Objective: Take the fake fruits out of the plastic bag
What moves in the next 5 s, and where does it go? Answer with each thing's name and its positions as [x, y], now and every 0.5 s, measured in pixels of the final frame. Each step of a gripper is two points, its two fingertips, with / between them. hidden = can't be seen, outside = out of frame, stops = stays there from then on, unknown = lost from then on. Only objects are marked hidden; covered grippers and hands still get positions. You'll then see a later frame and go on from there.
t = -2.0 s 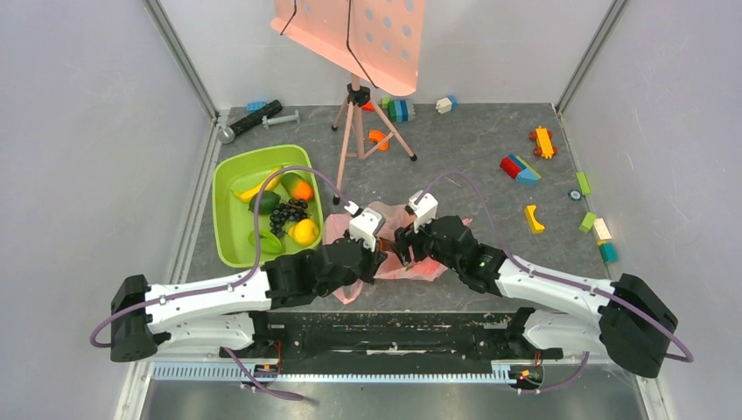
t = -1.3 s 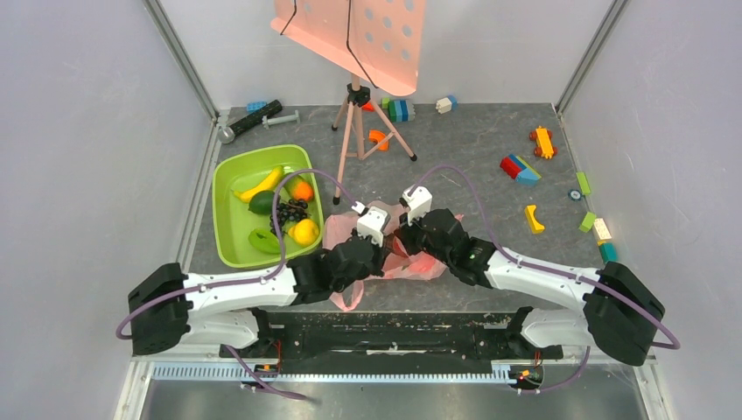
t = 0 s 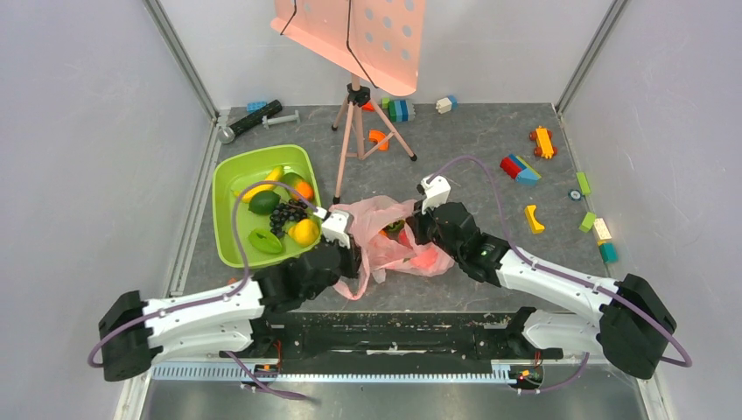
pink plastic bag: [388, 242] [387, 242] [386, 242] [386, 243] [386, 243] [388, 241] [390, 241] [391, 248] [392, 255] stops
fake orange: [384, 236] [381, 236] hidden hidden hidden hidden [373, 240] [377, 248] [382, 256] stops
fake peach: [424, 258] [423, 258] [422, 258] [422, 258] [422, 258] [420, 260] [413, 263] [409, 258] [406, 253] stops
robot's left gripper: [366, 248]/[366, 248] [353, 237]/[353, 237] [336, 216]/[336, 216] [399, 259]/[399, 259] [397, 242]/[397, 242] [377, 226]/[377, 226] [362, 239]/[362, 239] [367, 265]/[367, 265] [370, 272]/[370, 272] [371, 265]/[371, 265] [369, 264]/[369, 264]
robot's right gripper: [408, 218]/[408, 218] [401, 220]/[401, 220] [401, 220]/[401, 220] [404, 221]/[404, 221] [405, 219]/[405, 219] [405, 219]/[405, 219] [412, 218]/[412, 218] [434, 226]/[434, 226] [418, 226]/[435, 217] [386, 218]/[388, 217] [397, 262]/[397, 262]

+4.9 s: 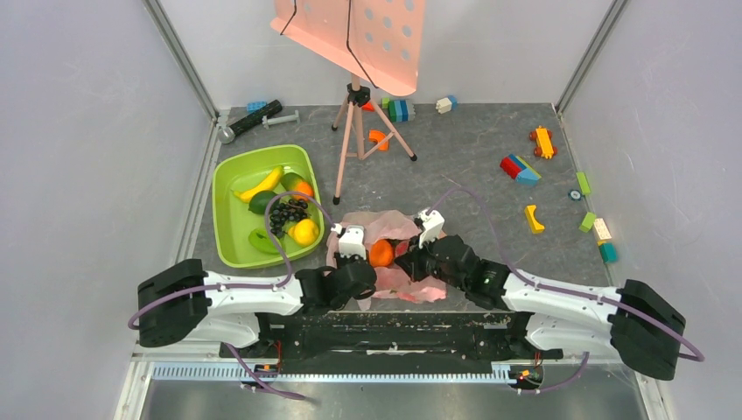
fake orange: [380, 253] [378, 255] [375, 254] [370, 254] [366, 253] hidden hidden [377, 259] [379, 264] stops
fake peach: [405, 249] [409, 248] [421, 234] [424, 225] [425, 224] [429, 226] [433, 228] [433, 228] [432, 227] [430, 226] hidden
robot's left gripper: [369, 265]/[369, 265] [358, 270]/[358, 270] [354, 269]/[354, 269] [347, 262]/[347, 262] [344, 262]/[344, 262] [342, 262]/[342, 262] [339, 262]/[339, 262] [336, 260]/[336, 260] [335, 259]/[335, 259] [349, 260]/[349, 260] [341, 248]/[341, 248]
robot's right gripper: [395, 258]/[395, 258] [388, 264]/[397, 260] [361, 256]/[379, 245] [354, 253]/[380, 235] [355, 251]/[382, 234] [352, 250]/[378, 232] [358, 248]/[379, 233] [365, 253]/[384, 236] [373, 272]/[390, 253] [370, 275]/[392, 252] [371, 259]/[397, 238]

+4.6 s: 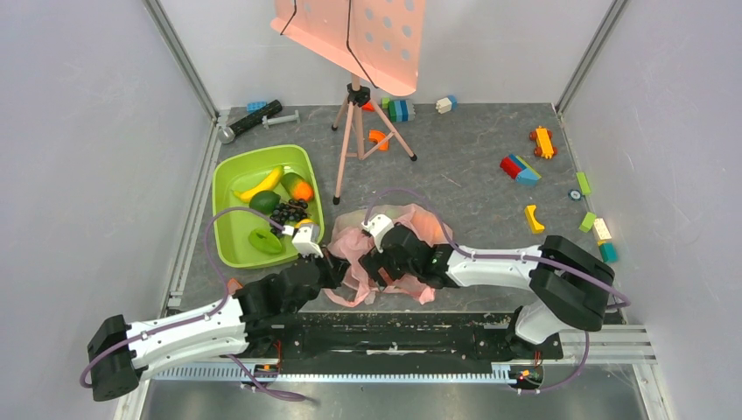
fake orange: [383, 273] [382, 263] [381, 252] [378, 249] [376, 248] [374, 246] [373, 243] [373, 240] [374, 239] [378, 243] [386, 253]
fake peach: [430, 226] hidden hidden hidden [428, 222] [428, 220] [427, 218] [430, 217] [436, 217] [441, 218] [445, 219]
robot's left gripper: [349, 259]/[349, 259] [338, 244]/[340, 244] [370, 260]/[371, 260] [363, 244]/[363, 244] [345, 248]/[345, 248] stops
robot's right gripper: [371, 274]/[394, 252] [372, 257]/[398, 237] [377, 249]/[400, 235] [377, 250]/[399, 236] [365, 249]/[388, 235] [363, 244]/[383, 232] [362, 239]/[390, 227] [360, 232]/[387, 222] [358, 235]/[385, 226] [366, 240]/[389, 230] [378, 258]/[402, 242]

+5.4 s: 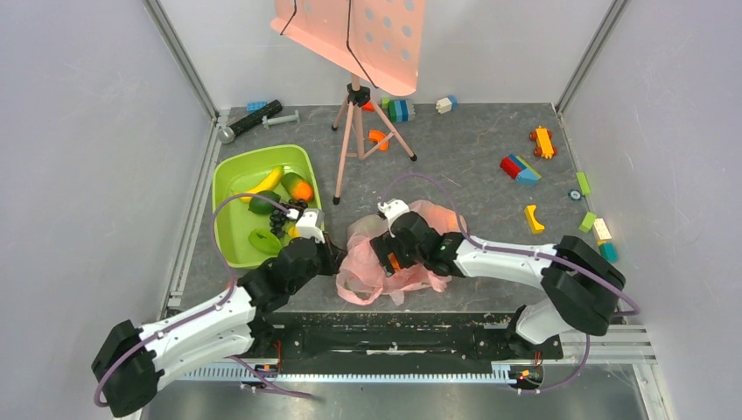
fake orange: [392, 261] [402, 260] [405, 258] [406, 258] [401, 257] [396, 255] [393, 254] [387, 252] [384, 251] [383, 247] [381, 243]
fake peach: [448, 220] [452, 224] [453, 224] [453, 224] [451, 223] [448, 223] [445, 222] [440, 220] [439, 219] [436, 215] [433, 210]
robot's left gripper: [345, 250]/[345, 250] [369, 252]/[371, 252] [373, 242]/[386, 254] [368, 244]/[382, 257] [372, 252]/[373, 253] [358, 244]/[358, 244] [347, 235]/[347, 235] stops
robot's right gripper: [382, 262]/[408, 244] [386, 261]/[412, 245] [387, 262]/[412, 247] [387, 260]/[412, 246] [390, 262]/[415, 248] [390, 261]/[415, 248] [391, 259]/[416, 246] [383, 250]/[406, 242] [379, 245]/[399, 241] [377, 242]/[397, 240] [373, 237]/[392, 236]

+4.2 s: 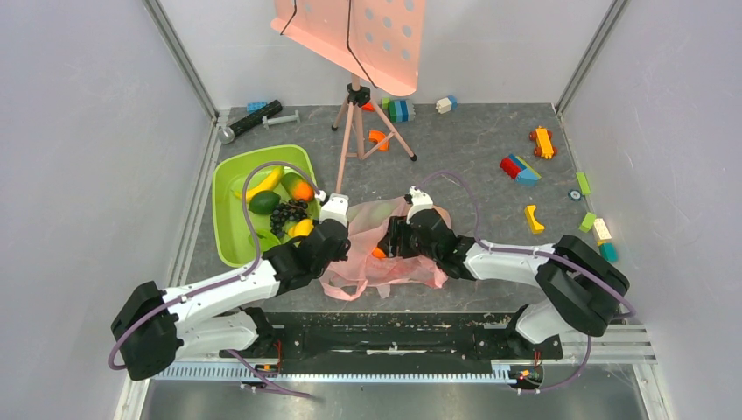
fake orange: [384, 249] [382, 245] [384, 241] [390, 237] [387, 236] [381, 234] [336, 223] [296, 217] [287, 216] [280, 218] [279, 221]
fake peach: [438, 218] [435, 213] [424, 208] [406, 202] [408, 204] [410, 207] [406, 221] [402, 231] hidden hidden hidden
robot's left gripper: [342, 236]/[342, 236] [343, 236]/[343, 236] [344, 237]/[344, 237] [343, 237]/[343, 237] [342, 237]/[342, 237] [328, 233]/[337, 234] [296, 223]/[314, 223] [275, 221]/[294, 219] [271, 222]/[291, 220] [270, 224]/[290, 222] [298, 221]/[326, 226]
robot's right gripper: [380, 243]/[397, 241] [375, 241]/[397, 239] [377, 237]/[388, 237] [391, 234]/[403, 231] [407, 253]/[418, 247] [387, 235]/[397, 229] [355, 219]/[363, 212] [298, 220]/[306, 213] [275, 221]/[285, 212] [288, 221]/[306, 205] [356, 204]/[385, 181]

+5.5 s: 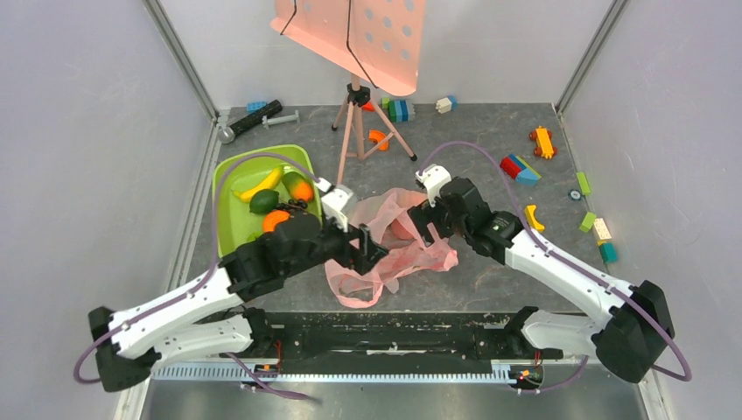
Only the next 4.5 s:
pink plastic bag: [387, 246] [387, 245] [387, 244] [389, 241] [392, 238] [394, 234] [397, 232] [398, 232] [393, 236] [392, 235]
fake peach: [402, 229] [405, 227] [408, 226] [410, 228] [410, 231] [411, 232] [413, 231] [412, 231] [406, 233] [401, 250]
robot's left gripper: [363, 232]/[387, 249] [389, 242]/[410, 258] [394, 237]/[418, 251] [392, 223]/[415, 244] [403, 221]/[413, 251] [410, 211]/[419, 238] [409, 213]/[417, 239] [412, 214]/[419, 237] [408, 212]/[416, 235] [394, 240]/[400, 265]
robot's right gripper: [420, 227]/[448, 207] [422, 230]/[431, 223] [428, 215]/[429, 214] stops

